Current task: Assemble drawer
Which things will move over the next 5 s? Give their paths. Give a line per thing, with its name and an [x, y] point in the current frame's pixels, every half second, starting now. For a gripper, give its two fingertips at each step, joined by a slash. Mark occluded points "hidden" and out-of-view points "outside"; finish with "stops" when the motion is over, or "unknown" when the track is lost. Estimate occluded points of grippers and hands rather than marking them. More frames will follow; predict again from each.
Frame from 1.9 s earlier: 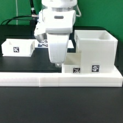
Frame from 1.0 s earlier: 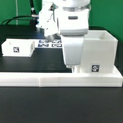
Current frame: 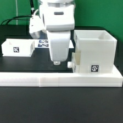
white drawer with knob: [18, 47] [18, 47] [18, 47] [18, 47] [18, 47] [18, 47] [18, 47] [18, 47] [18, 47] [20, 48] [22, 48]
gripper: [56, 62]/[54, 50] [45, 47]/[45, 38] [47, 48]/[48, 41] [36, 46]/[42, 40] [25, 43]/[37, 38] [21, 43]/[38, 40] [22, 45]/[40, 45] [24, 49]/[40, 49] [28, 49]/[38, 49] [33, 49]/[34, 49] [33, 49]/[34, 49]

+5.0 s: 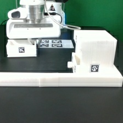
white drawer with knob: [22, 48] [29, 46] [34, 48] [39, 48] [45, 48] [46, 48] [49, 49] [53, 50] [56, 51] [58, 51] [59, 52]
gripper: [33, 49]/[34, 49] [43, 45]/[44, 45] [41, 47]/[42, 47] [42, 46]/[43, 45] [40, 45]/[40, 45] [40, 46]/[40, 45] [43, 46]/[43, 45] [46, 46]/[46, 45] [48, 48]/[48, 47] [51, 49]/[51, 49] [51, 50]/[51, 49]

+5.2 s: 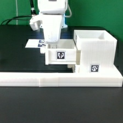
white drawer with knob: [60, 52] [62, 52] [63, 52] [63, 53] [66, 53] [67, 53] [67, 53] [68, 53] stops
gripper: [52, 50]/[52, 49] [54, 50]/[54, 49] [55, 50]/[55, 49] [57, 51]/[57, 50] [58, 51]/[58, 50] [59, 51]/[59, 50] [60, 51]/[60, 51] [62, 53]/[62, 48] [61, 42]/[60, 36] [51, 40]/[50, 33] [36, 47]/[36, 39]

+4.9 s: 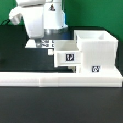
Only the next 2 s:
white drawer with knob: [68, 53] [68, 53] [81, 53] [90, 53] [90, 53]
gripper: [38, 46]/[38, 38] [42, 53]/[42, 44] [60, 56]/[60, 47] [67, 59]/[68, 49] [46, 54]/[48, 44]

